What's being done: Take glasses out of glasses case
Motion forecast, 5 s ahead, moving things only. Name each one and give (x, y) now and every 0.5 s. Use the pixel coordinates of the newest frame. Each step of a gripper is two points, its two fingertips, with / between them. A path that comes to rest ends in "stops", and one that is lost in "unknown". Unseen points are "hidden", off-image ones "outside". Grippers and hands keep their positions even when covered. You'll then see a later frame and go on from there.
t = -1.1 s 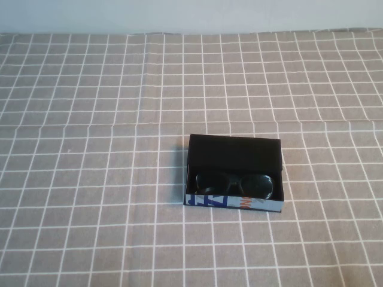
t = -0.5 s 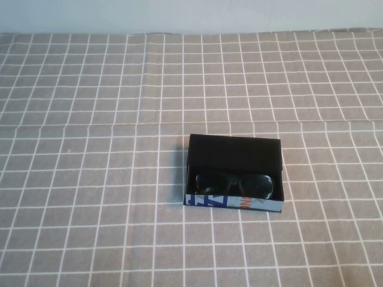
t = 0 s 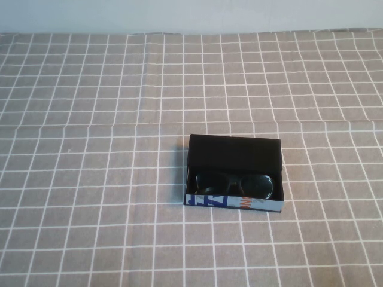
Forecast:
black-framed glasses: (235, 185) (235, 185) (235, 185) (235, 185) (235, 185) (235, 188) (236, 190) (235, 189) (237, 173) (251, 161) (276, 178)
robot's right gripper: outside outside outside outside (321, 164)/(321, 164) (254, 187)/(255, 181) (238, 191)/(242, 173) (233, 193)/(237, 177) (231, 182)/(232, 178) (239, 144)/(242, 141) (320, 179)/(326, 179)

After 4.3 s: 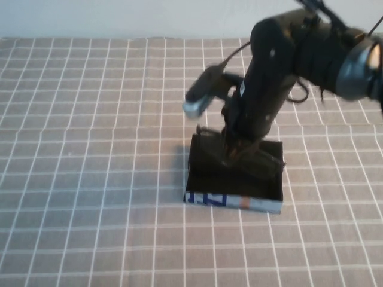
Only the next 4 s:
black-framed glasses: (241, 154) (266, 171) (291, 188) (317, 206) stops
robot's right gripper: (233, 157)/(235, 154) (294, 170)/(299, 169) (323, 193)/(328, 193) (311, 200)/(321, 200) (339, 143)/(356, 144) outside outside outside outside

